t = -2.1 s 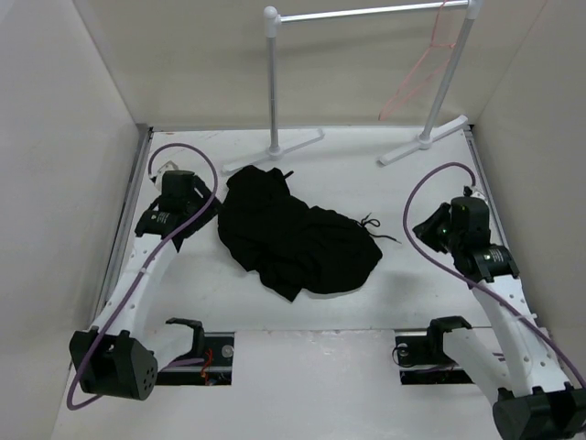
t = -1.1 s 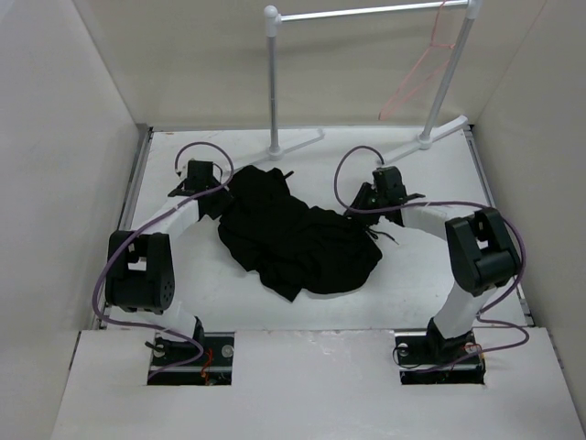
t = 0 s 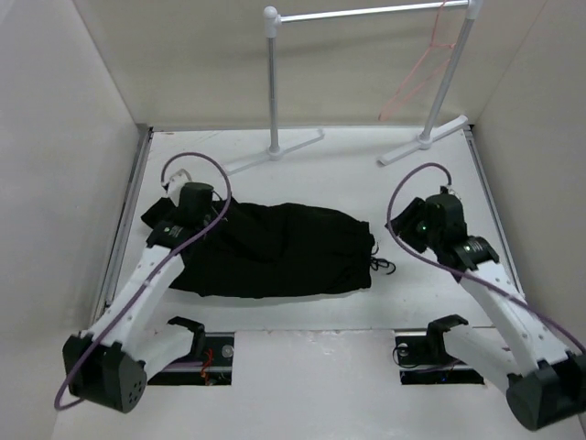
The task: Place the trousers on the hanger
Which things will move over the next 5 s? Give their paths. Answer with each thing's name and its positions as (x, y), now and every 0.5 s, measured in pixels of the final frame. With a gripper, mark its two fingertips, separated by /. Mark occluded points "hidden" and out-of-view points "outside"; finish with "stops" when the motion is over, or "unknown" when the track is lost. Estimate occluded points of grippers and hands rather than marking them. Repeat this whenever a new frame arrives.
black trousers: (266, 249) (266, 250) (275, 243) (305, 237) (305, 232) (274, 198) (290, 218) (298, 219) (300, 221) (305, 222) (319, 223)
robot's left gripper: (213, 219)/(217, 217) (200, 231)/(216, 219) (178, 222)/(195, 203) (181, 216)/(197, 195) (208, 176)/(210, 174) (101, 89)/(103, 85) (145, 122)/(159, 109) (156, 195)/(173, 179) (164, 230)/(171, 217) (154, 190)/(155, 187) (126, 171)/(128, 166)
robot's right gripper: (386, 224)/(399, 233) (362, 218)/(379, 226) (381, 217)/(381, 217) (417, 214)/(417, 214) (406, 215)/(406, 215) (437, 202)/(437, 202) (431, 198)/(431, 198) (424, 180)/(424, 180) (424, 189)/(424, 189) (446, 197)/(446, 197) (459, 189)/(459, 189)

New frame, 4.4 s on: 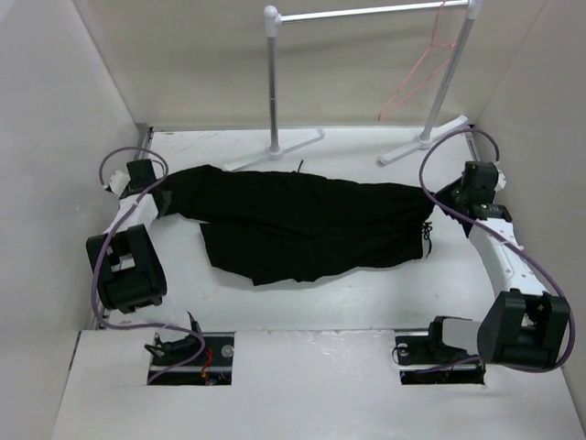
black trousers: (302, 222) (316, 223) (325, 224) (325, 224) (325, 224) (325, 224) (316, 220) (312, 217) stops
robot's left gripper: (162, 207)/(164, 205) (120, 166)/(121, 162) (165, 220)/(172, 206) (167, 213)/(174, 200) (161, 183)/(169, 173) (171, 186)/(173, 184) (165, 166)/(166, 164) (154, 159)/(155, 157) (159, 164)/(173, 146) (232, 245)/(246, 234) (255, 245)/(257, 243)
robot's right gripper: (436, 196)/(436, 196) (460, 188)/(460, 188) (451, 188)/(451, 188) (441, 195)/(441, 195) (437, 193)/(437, 193) (435, 195)/(435, 195) (444, 187)/(444, 187) (449, 176)/(449, 176) (445, 154)/(453, 166) (410, 175)/(410, 175) (382, 223)/(393, 230)

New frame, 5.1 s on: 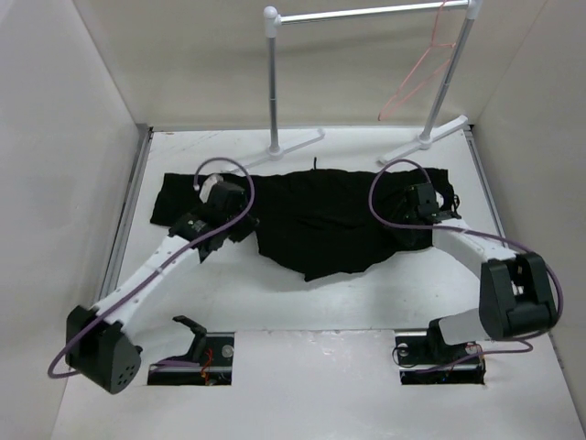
black trousers: (311, 214) (306, 220) (302, 222) (300, 223) (300, 223) (300, 223) (300, 223) (300, 223) (300, 223) (296, 224) (289, 227)
robot's left gripper: (256, 225)/(258, 224) (316, 217)/(337, 214) (221, 247)/(238, 234) (244, 238)/(250, 232) (234, 252)/(238, 249) (247, 250)/(250, 247) (220, 238)/(222, 236) (239, 249)/(252, 239) (241, 235)/(242, 233) (185, 217)/(187, 215) (165, 238)/(167, 236)
robot's right gripper: (385, 228)/(395, 236) (385, 222)/(393, 229) (386, 220)/(390, 223) (380, 230)/(387, 234) (377, 230)/(387, 237) (375, 233)/(385, 239) (374, 235)/(384, 241) (372, 235)/(381, 241) (377, 232)/(387, 239) (378, 229)/(387, 237) (384, 221)/(396, 231)

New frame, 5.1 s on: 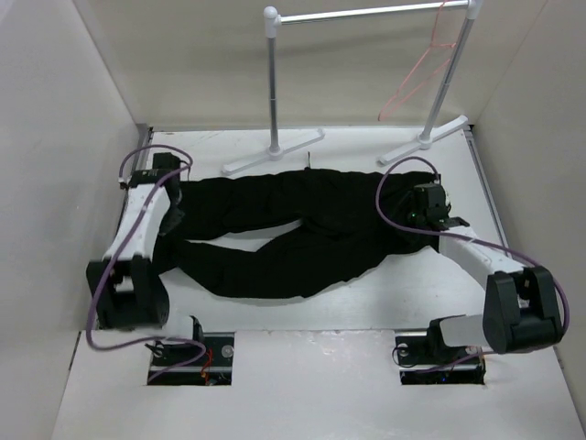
black trousers: (288, 227) (298, 218) (300, 217) (308, 217) (307, 218) (273, 235) (273, 241) (273, 241) (274, 240) (297, 224) (297, 224)
robot's left gripper: (164, 236)/(166, 234) (162, 204)/(163, 203) (172, 210)/(173, 209) (173, 210)/(175, 209) (159, 202)/(161, 200) (125, 217)/(127, 214) (136, 253)/(139, 250) (141, 205)/(153, 193) (165, 208)/(176, 197) (177, 197)/(188, 186) (152, 218)/(167, 201)
robot's right gripper: (384, 219)/(397, 229) (424, 214)/(435, 228) (435, 241)/(435, 241) (467, 244)/(473, 260) (426, 210)/(441, 228) (401, 219)/(420, 235) (406, 224)/(424, 241) (426, 199)/(436, 210) (415, 202)/(416, 202) (448, 173)/(449, 176) (433, 159)/(445, 177)

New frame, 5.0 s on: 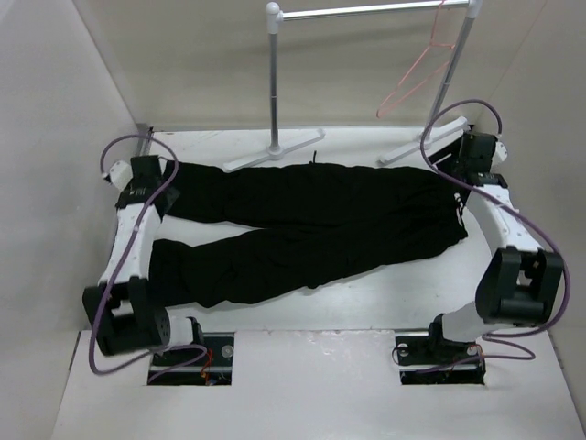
robot's left gripper: (152, 219)/(167, 201) (164, 248)/(167, 245) (146, 215)/(160, 200) (151, 286)/(159, 267) (153, 283)/(154, 278) (127, 267)/(127, 265) (132, 273)/(138, 254) (138, 280)/(146, 258) (154, 291)/(161, 272) (153, 289)/(155, 281) (120, 265)/(121, 263)
robot's right gripper: (433, 159)/(445, 177) (386, 195)/(401, 209) (386, 210)/(404, 224) (377, 233)/(380, 234) (371, 240)/(384, 247) (431, 230)/(442, 247) (441, 253)/(448, 267) (441, 245)/(442, 246) (439, 240)/(439, 240) (435, 245)/(435, 245) (435, 252)/(435, 252)

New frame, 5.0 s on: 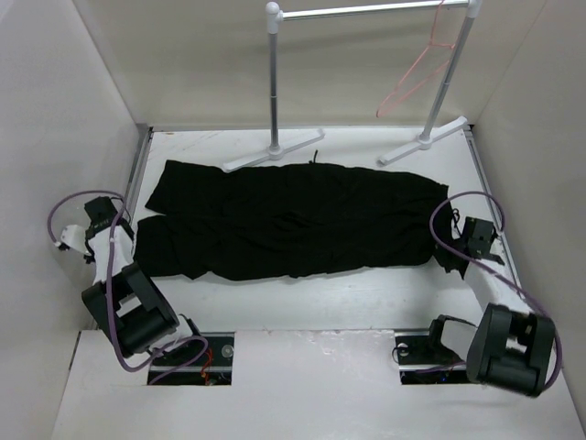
black trousers: (295, 220) (297, 223) (298, 224) (298, 224) (300, 220) (300, 204) (303, 196) (304, 188) (304, 188) (304, 188) (306, 214)
robot's left gripper: (120, 265)/(121, 263) (133, 276)/(140, 260) (150, 281)/(153, 273) (116, 258)/(117, 256) (117, 236)/(118, 234) (136, 175)/(137, 174) (148, 151)/(151, 148) (150, 191)/(165, 176) (164, 221)/(174, 199) (169, 203)/(170, 199) (154, 230)/(155, 228)
robot's right gripper: (435, 252)/(435, 252) (443, 262)/(443, 262) (437, 262)/(437, 262) (444, 267)/(444, 267) (453, 257)/(453, 257) (455, 212)/(455, 212) (446, 167)/(447, 171) (440, 171)/(447, 185) (438, 199)/(447, 218) (440, 210)/(440, 210) (451, 232)/(451, 232)

